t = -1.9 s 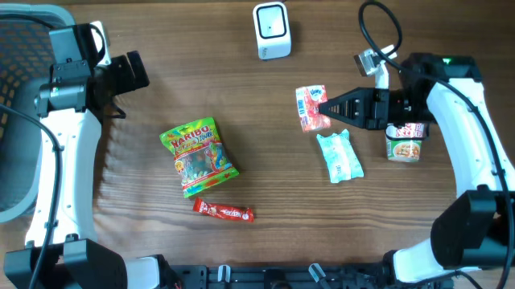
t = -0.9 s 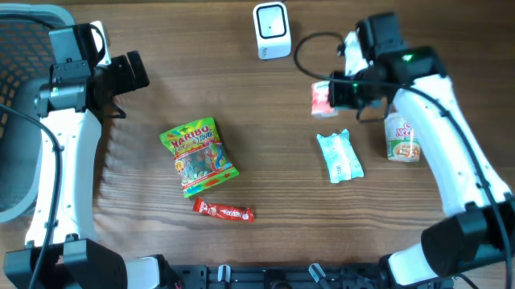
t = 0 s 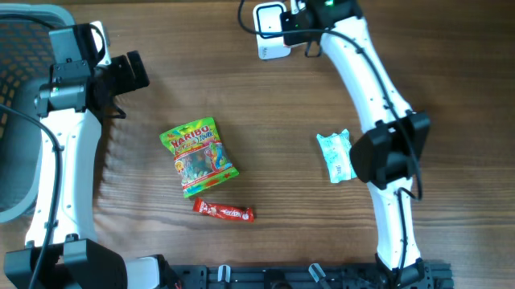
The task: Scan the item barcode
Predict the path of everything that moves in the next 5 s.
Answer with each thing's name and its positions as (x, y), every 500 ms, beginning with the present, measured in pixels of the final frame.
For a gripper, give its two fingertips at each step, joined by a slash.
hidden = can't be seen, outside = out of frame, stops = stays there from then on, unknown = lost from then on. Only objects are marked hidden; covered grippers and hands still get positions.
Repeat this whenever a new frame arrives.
small pink packet: (295, 31) hidden (313, 64) (339, 120) (356, 127) stops
right gripper: (290, 28)/(295, 33) (268, 31)/(274, 35) (311, 59)/(317, 65) (331, 114)/(342, 117) (341, 122)/(356, 121) (289, 133)/(303, 134) (221, 202)/(230, 211) (234, 206)/(229, 222) (238, 207)/(233, 224) (239, 211)/(237, 218) (242, 209)/(241, 215)

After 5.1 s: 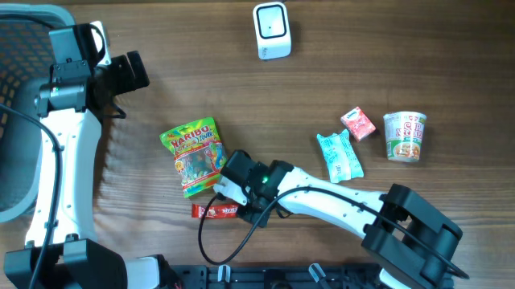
red stick sachet: (222, 211) (221, 211) (222, 211) (224, 209) (226, 208) (226, 209) (232, 200) (253, 155) (252, 140) (265, 135) (290, 101)
right gripper: (243, 209)/(242, 214) (237, 207)/(237, 213) (239, 207)/(239, 212) (240, 204)/(241, 210) (241, 203)/(242, 209) (244, 205)/(244, 211) (250, 199)/(252, 204) (269, 164)/(271, 168) (265, 151)/(267, 155) (279, 146)/(281, 150) (304, 113)/(308, 117)

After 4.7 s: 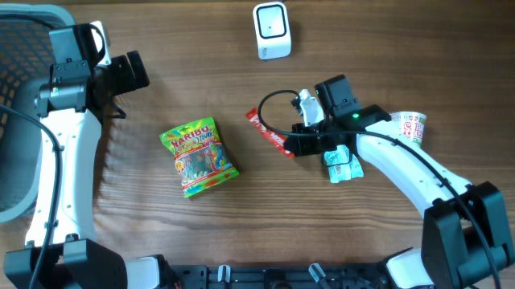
red stick sachet: (270, 133) (303, 79) (335, 25) (359, 11) (344, 28) (322, 43) (296, 53) (268, 56) (248, 59) (270, 57) (285, 61)
right gripper: (284, 144)/(286, 148) (318, 93)/(322, 97) (352, 43)/(357, 46) (374, 25)/(380, 28) (361, 44)/(366, 48) (341, 59)/(347, 62) (320, 69)/(326, 71) (297, 71)/(303, 72) (301, 75)/(308, 75) (305, 66)/(312, 66) (308, 70)/(313, 71)

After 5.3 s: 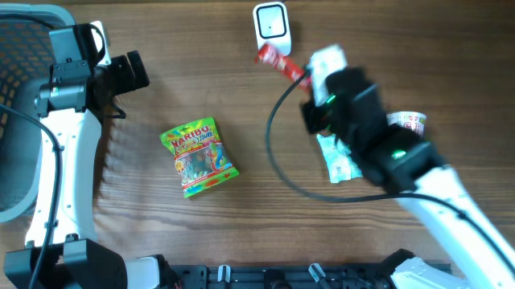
red stick sachet: (286, 68) (269, 11) (279, 22) (318, 30) (367, 92) (354, 134) (361, 148) stops
green Haribo candy bag: (199, 157) (199, 157) (199, 157) (199, 157) (199, 157) (199, 157) (199, 157) (196, 159) (227, 137) (261, 116) (228, 161)
right gripper: (307, 83)/(311, 87) (280, 26)/(284, 29) (293, 37)/(296, 40) (332, 49)/(335, 52) (374, 118)/(379, 121) (328, 122)/(334, 131) (267, 122)/(275, 136) (205, 148)/(214, 158) (231, 138)/(238, 145) (259, 122)/(267, 127) (233, 152)/(246, 158)

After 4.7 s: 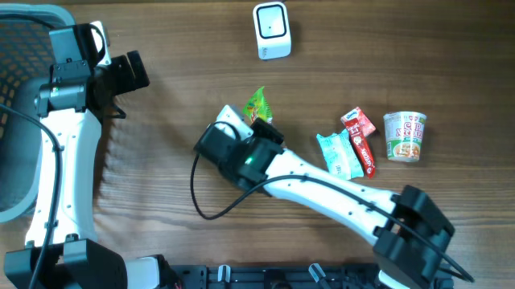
green Haribo candy bag: (257, 122) (210, 186) (191, 212) (187, 215) (192, 212) (222, 183) (250, 155) (246, 156) (262, 139) (292, 126) (313, 116)
right gripper: (257, 123)/(266, 125) (217, 172)/(232, 180) (202, 180)/(215, 191) (195, 200)/(203, 209) (205, 197)/(211, 205) (231, 172)/(237, 179) (253, 150)/(259, 156) (256, 147)/(261, 152) (274, 131)/(279, 136) (285, 132)/(290, 142) (292, 134)/(297, 148)

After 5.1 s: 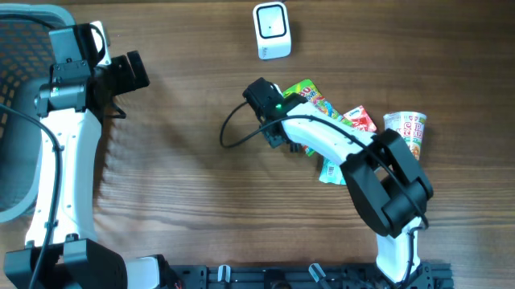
green Haribo candy bag: (313, 116) (304, 118) (287, 126) (277, 132) (243, 141) (233, 140) (237, 134) (240, 108) (249, 88) (267, 62) (284, 46)
right gripper: (291, 135)/(296, 149) (286, 136)/(292, 149) (272, 142)/(279, 150) (267, 144)/(273, 151) (234, 147)/(239, 153) (224, 141)/(227, 146) (230, 134)/(233, 139) (236, 108)/(240, 112) (248, 86)/(252, 90) (270, 62)/(273, 67) (288, 49)/(291, 53)

